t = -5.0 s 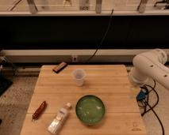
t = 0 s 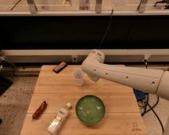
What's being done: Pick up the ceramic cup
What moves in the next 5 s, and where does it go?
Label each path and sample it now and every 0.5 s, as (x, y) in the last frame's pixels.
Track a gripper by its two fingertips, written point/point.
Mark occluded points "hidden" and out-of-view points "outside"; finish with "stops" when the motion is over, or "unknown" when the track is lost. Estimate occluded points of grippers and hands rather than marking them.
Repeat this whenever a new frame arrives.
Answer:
translucent white cup: (79, 77) (79, 78) (79, 78) (79, 78) (78, 79) (80, 80) (81, 81) (82, 80) (82, 80) (83, 79) (84, 78)
robot's right gripper: (100, 87)/(88, 74) (99, 88)/(86, 76) (98, 89)/(85, 78) (99, 90)/(86, 79) (93, 88)/(80, 79) (91, 87)/(77, 78) (91, 87)/(77, 78) (89, 86)/(80, 81) (86, 85)/(85, 84) (87, 82)/(87, 82) (89, 82)/(88, 81)

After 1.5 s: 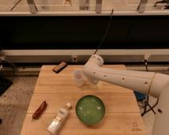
translucent white cup: (79, 78) (78, 79) (80, 80) (81, 81) (82, 80) (82, 80) (83, 79) (84, 78) (85, 77) (87, 77) (87, 76)
robot's right gripper: (99, 90)/(86, 79) (93, 88)/(80, 79) (91, 87)/(77, 78) (91, 87)/(77, 78) (89, 86)/(80, 81) (86, 85)/(85, 84) (87, 82)/(87, 82) (89, 82)/(88, 81) (90, 81)/(89, 80) (91, 80)/(90, 80) (92, 80)/(91, 79)

